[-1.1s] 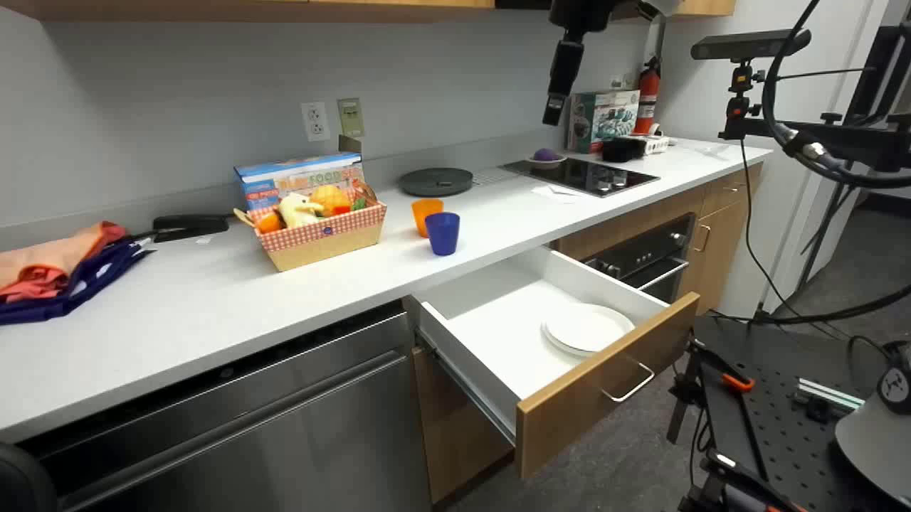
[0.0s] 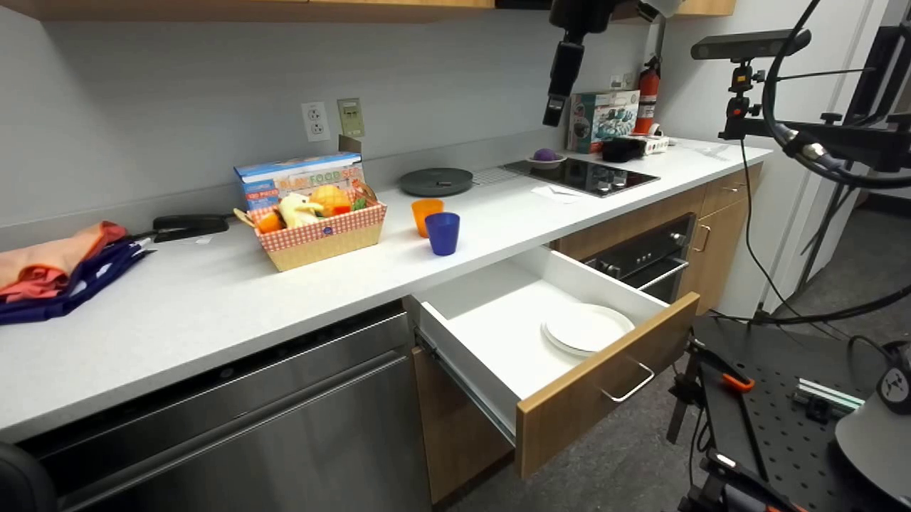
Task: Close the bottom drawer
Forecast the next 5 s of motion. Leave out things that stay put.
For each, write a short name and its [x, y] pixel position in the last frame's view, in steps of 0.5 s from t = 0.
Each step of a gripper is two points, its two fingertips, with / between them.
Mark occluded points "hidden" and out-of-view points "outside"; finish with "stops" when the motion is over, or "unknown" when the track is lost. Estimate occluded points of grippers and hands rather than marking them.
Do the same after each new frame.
wooden drawer with white interior: [564, 348] [564, 348] [564, 348] [564, 348] [564, 348] [564, 348] [564, 348] [559, 345] [552, 341] [546, 337] [530, 327]
white plates: [587, 330] [587, 330] [587, 330] [587, 330] [587, 330] [587, 330] [587, 330] [582, 327] [577, 324] [571, 320] [551, 306]
gripper: [556, 104]/[551, 122] [556, 123]/[548, 142] [562, 186]/[545, 208] [620, 269]/[593, 296] [634, 324]/[597, 351] [625, 360]/[584, 387] [629, 387]/[587, 414] [627, 391]/[585, 418] [611, 381]/[570, 404] [598, 372]/[559, 392] [579, 346]/[543, 364]

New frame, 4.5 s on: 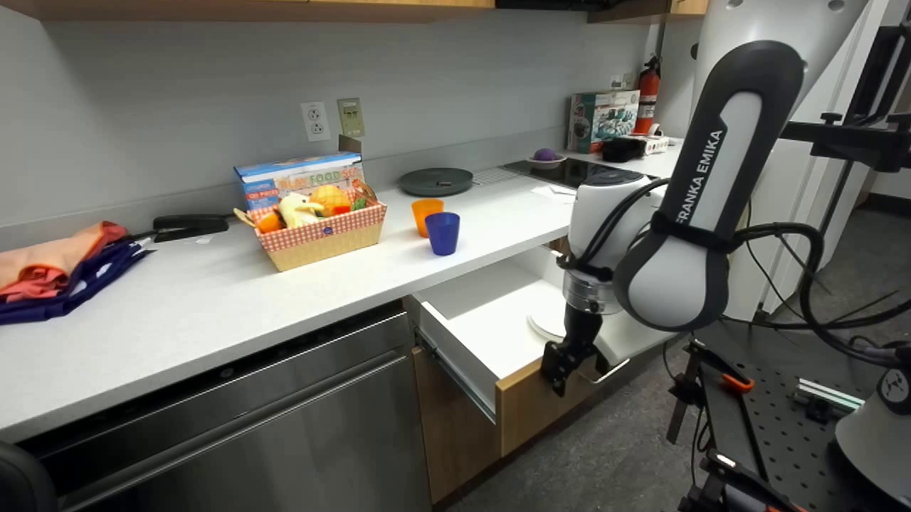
wooden drawer with white interior: [545, 337] [529, 326] [513, 316] [498, 304] [493, 297] stops
white plates: [571, 320] [550, 305] [529, 290] [515, 280] hidden hidden hidden hidden hidden hidden hidden
gripper: [598, 371]/[558, 391] [577, 344]/[541, 362] [547, 323]/[511, 337] [521, 303]/[488, 317] [507, 292]/[475, 304] [506, 294]/[473, 305] [502, 286]/[469, 299] [508, 269]/[474, 283] [517, 237]/[481, 251] [523, 210]/[485, 223] [529, 206]/[490, 219]

